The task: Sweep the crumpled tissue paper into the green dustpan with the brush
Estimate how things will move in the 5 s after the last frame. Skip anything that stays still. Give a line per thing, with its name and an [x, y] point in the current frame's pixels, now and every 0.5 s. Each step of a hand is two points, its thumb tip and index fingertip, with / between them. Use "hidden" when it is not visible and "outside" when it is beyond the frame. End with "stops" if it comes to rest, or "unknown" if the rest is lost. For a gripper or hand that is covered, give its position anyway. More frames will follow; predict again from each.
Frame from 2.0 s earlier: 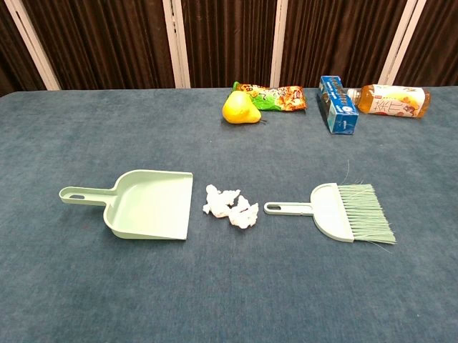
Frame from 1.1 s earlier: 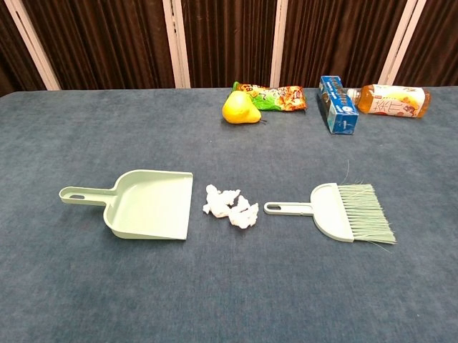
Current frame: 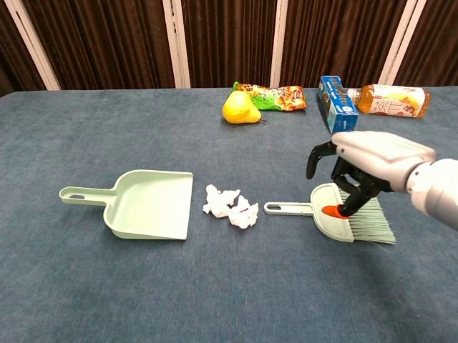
green dustpan: [143, 204] [143, 204] [143, 204] [143, 204] [143, 204] [143, 204] [143, 204] [143, 204] [143, 204] [144, 204] [160, 205]
green hand brush: [341, 212] [341, 212] [341, 212] [345, 213] [340, 207] [331, 189] [328, 161] [337, 155] [337, 156] [337, 157] [335, 154]
left robot hand: outside outside outside outside outside outside [0, 171]/[52, 105] [56, 192]/[82, 158] [70, 197]/[86, 174] [77, 203]/[87, 189] [96, 197]/[105, 184]
right robot hand: [323, 210]/[309, 177] [297, 219]/[288, 190] [290, 217]/[285, 194] [297, 217]/[295, 201] [298, 203]/[296, 190] [300, 172]/[298, 160] [321, 133]/[317, 121] [332, 123]/[328, 113] stops

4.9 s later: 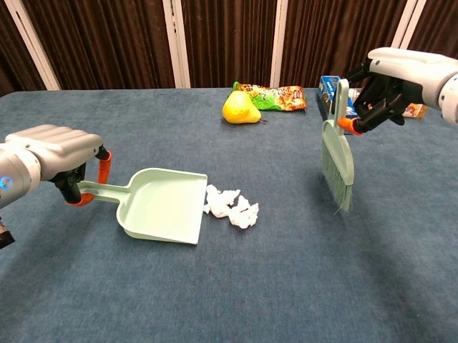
green dustpan: [157, 204] [174, 209] [181, 211] [187, 211] [187, 214] [189, 218] [195, 219] stops
green hand brush: [338, 152] [325, 164] [301, 190] [238, 190] [251, 155] [293, 186] [237, 199] [235, 166] [254, 143] [320, 136] [389, 146]
crumpled white tissue: [220, 202] [224, 200] [227, 201] [212, 197] [195, 197] [194, 201] [200, 202] [196, 203] [192, 205] stops
crumpled white tissue: [244, 214] [244, 215] [245, 216] [227, 216] [219, 218] [214, 219] [217, 221] [198, 228] [187, 232] stops
left robot hand: [92, 197]/[102, 184] [109, 201]/[118, 188] [116, 203]/[124, 190] [122, 207]/[130, 194] [122, 204]/[130, 192] [124, 207]/[131, 194] [130, 211]/[137, 198] [132, 212]/[139, 199] [129, 213]/[142, 187] [105, 200]/[130, 142] [47, 176]/[79, 102]
right robot hand: [338, 122]/[333, 112] [324, 133]/[320, 123] [284, 166]/[282, 154] [217, 156]/[221, 145] [242, 118]/[246, 106] [281, 154]/[280, 145] [224, 161]/[225, 152] [227, 124]/[228, 116] [251, 98]/[253, 90] [317, 97]/[320, 87] [385, 121]/[383, 109]

